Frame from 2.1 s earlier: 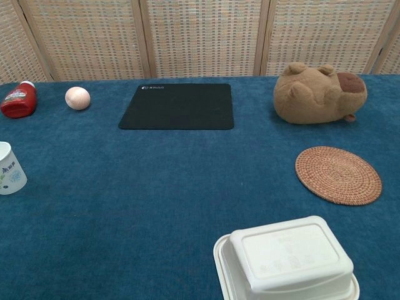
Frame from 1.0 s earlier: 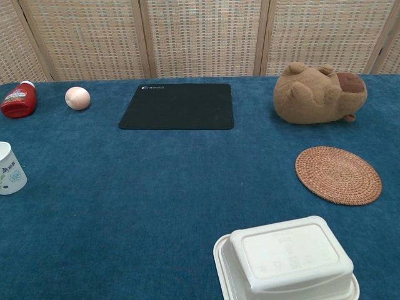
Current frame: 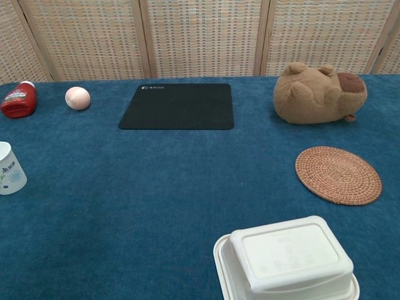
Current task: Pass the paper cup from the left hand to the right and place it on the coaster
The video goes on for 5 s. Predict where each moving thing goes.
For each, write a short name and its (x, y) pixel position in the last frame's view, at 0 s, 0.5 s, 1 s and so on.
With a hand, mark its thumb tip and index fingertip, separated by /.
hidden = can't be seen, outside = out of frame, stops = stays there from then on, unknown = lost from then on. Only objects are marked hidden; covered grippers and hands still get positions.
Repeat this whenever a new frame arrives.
white paper cup with floral print: (4, 168) (4, 168) (4, 168) (3, 170) (6, 163) (49, 132) (119, 129) (175, 135) (197, 138) stops
left robot hand: outside outside (0, 180)/(14, 124) (0, 176)/(10, 156) (0, 170)/(13, 149) (38, 139)/(57, 117) (110, 134)/(129, 113) (160, 143)/(184, 112) (172, 144)/(202, 98) (114, 129)/(141, 70) (44, 116)/(70, 46)

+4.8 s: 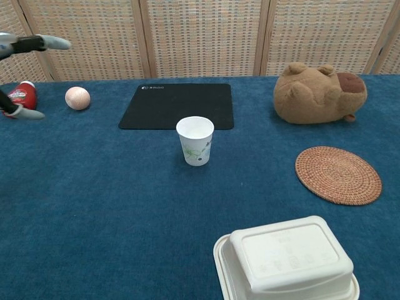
white paper cup with floral print: (196, 141) (196, 141) (196, 141) (196, 141) (196, 141) (196, 141) (197, 142) (198, 139) (236, 121) (308, 123) (349, 139)
right robot hand: outside (399, 106)/(389, 36) (327, 110)/(305, 47) (236, 126)/(206, 75) (208, 147)/(183, 105) (207, 151)/(184, 112) (204, 155)/(185, 125) (201, 154)/(186, 127) (238, 136)/(222, 108) (311, 139)/(292, 110) (352, 156)/(333, 125)

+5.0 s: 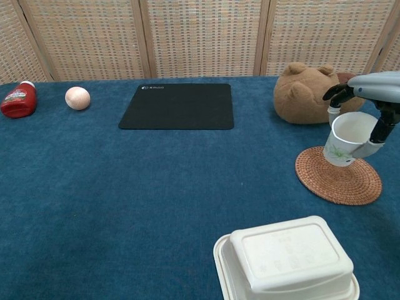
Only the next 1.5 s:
white paper cup with floral print: (349, 139) (341, 151) (332, 151) (332, 151)
right robot hand: (352, 156)/(333, 125) (345, 167)/(327, 137) (352, 163)/(316, 107) outside

